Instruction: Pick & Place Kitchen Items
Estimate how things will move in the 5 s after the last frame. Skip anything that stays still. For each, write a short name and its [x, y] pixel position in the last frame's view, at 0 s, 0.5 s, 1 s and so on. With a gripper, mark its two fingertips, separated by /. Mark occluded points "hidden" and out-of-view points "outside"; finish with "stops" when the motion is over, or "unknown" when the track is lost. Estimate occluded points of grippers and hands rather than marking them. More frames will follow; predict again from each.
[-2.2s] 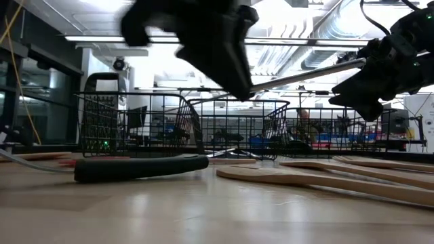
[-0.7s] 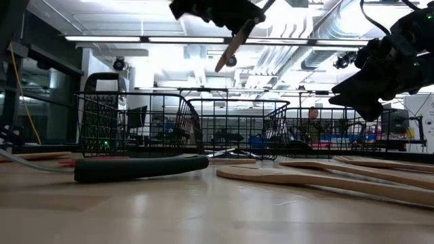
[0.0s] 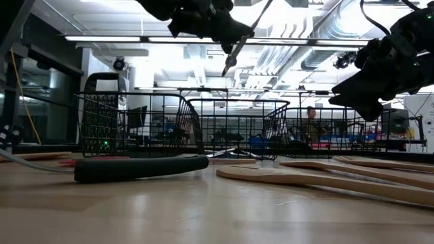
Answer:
slim metal utensil: [249, 33] [239, 64] [234, 83] [229, 102] [229, 116] [234, 122] [236, 135] [239, 151] stops
robot's left gripper: [253, 31]/[253, 29] [244, 60]/[245, 60] [236, 91]/[238, 90] [228, 108]/[230, 108] [232, 115]/[234, 114] [236, 121]/[238, 120] [238, 122]/[240, 121] [237, 122]/[240, 121] [242, 109]/[242, 109] [211, 85]/[211, 85] [179, 65]/[179, 65]

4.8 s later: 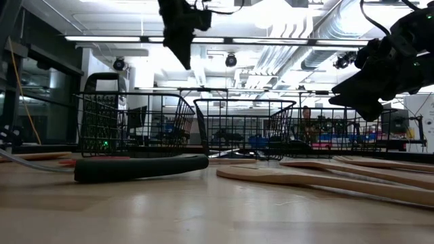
wooden spoon: [31, 157] [31, 157] [31, 157] [31, 157] [31, 157] [31, 157] [34, 157] [39, 157] [31, 158] [38, 142] [62, 117]
robot's left gripper: [188, 69]/[188, 69] [151, 66]/[151, 66] [92, 76]/[92, 76] [22, 106]/[23, 107] outside/[10, 135] outside/[1, 159] outside outside outside outside [3, 122]/[4, 117]

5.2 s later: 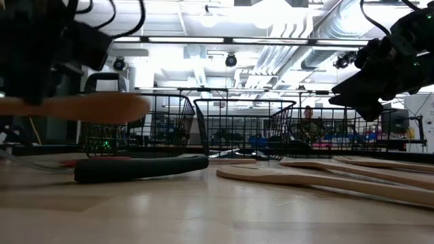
wooden spoon: [71, 108] [100, 81] [137, 55] [166, 37] [160, 54] [155, 70] [149, 89] [146, 105] [147, 106] stops
robot's left gripper: [31, 113]/[31, 106] [123, 79]/[121, 70] [185, 22]/[186, 16] outside [175, 24]/[179, 25] [163, 58]/[167, 58] [158, 84]/[162, 84] [157, 97]/[161, 98] stops

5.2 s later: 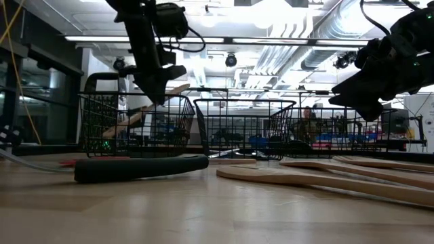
wooden spoon: [146, 110] [144, 118] [137, 129] [136, 131] [136, 131] [136, 132] [136, 135] [136, 138] stops
robot's left gripper: [157, 103]/[162, 103] [155, 111]/[160, 112] [153, 122]/[158, 123] [154, 124]/[158, 125] [154, 124]/[158, 125] [153, 124]/[160, 125] [151, 123]/[161, 124] [155, 112]/[164, 113] [169, 83]/[175, 82] [164, 78]/[167, 74] [153, 94]/[154, 91]

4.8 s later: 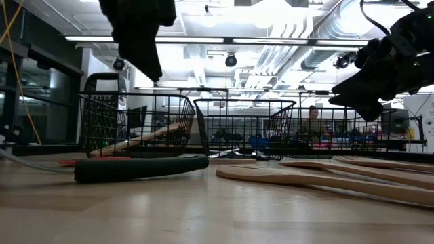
red spatula with wooden handle: [157, 161] [157, 161] [157, 161] [157, 161] [157, 161] [157, 161] [157, 161] [159, 157] [173, 140] [198, 119] [214, 105]
robot's left gripper: [158, 82]/[160, 78] [154, 109]/[152, 108] [152, 145]/[151, 146] [148, 153]/[149, 154] [136, 167]/[135, 170] [130, 173]/[130, 175] [130, 174]/[129, 175] [136, 161]/[136, 161] [152, 147]/[151, 146] [187, 116]/[186, 113] [201, 106]/[201, 104]
robot's right gripper: [333, 93]/[330, 102] [333, 92]/[330, 102] [333, 96]/[331, 105] [333, 97]/[331, 106] [333, 98]/[331, 107] [333, 98]/[331, 107] [333, 98]/[331, 107] [333, 98]/[331, 107] [334, 99]/[330, 106] [333, 97]/[330, 106] [343, 92]/[338, 103]

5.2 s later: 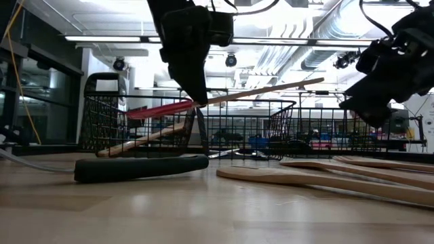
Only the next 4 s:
red spatula with wooden handle: [220, 99] [240, 74] [260, 48] [268, 36] [267, 31] [271, 27] [275, 22] stops
robot's left gripper: [202, 106]/[202, 105] [225, 95]/[227, 94] [259, 59]/[261, 56] [272, 26]/[274, 23] [273, 21]/[275, 18] [276, 25]/[278, 22] [288, 7]/[289, 3] [291, 1]/outside [290, 2]/outside
robot's right gripper: [347, 96]/[342, 107] [353, 67]/[345, 79] [350, 71]/[343, 82] [336, 32]/[328, 40] [327, 16]/[323, 24] outside/[325, 7] outside outside outside

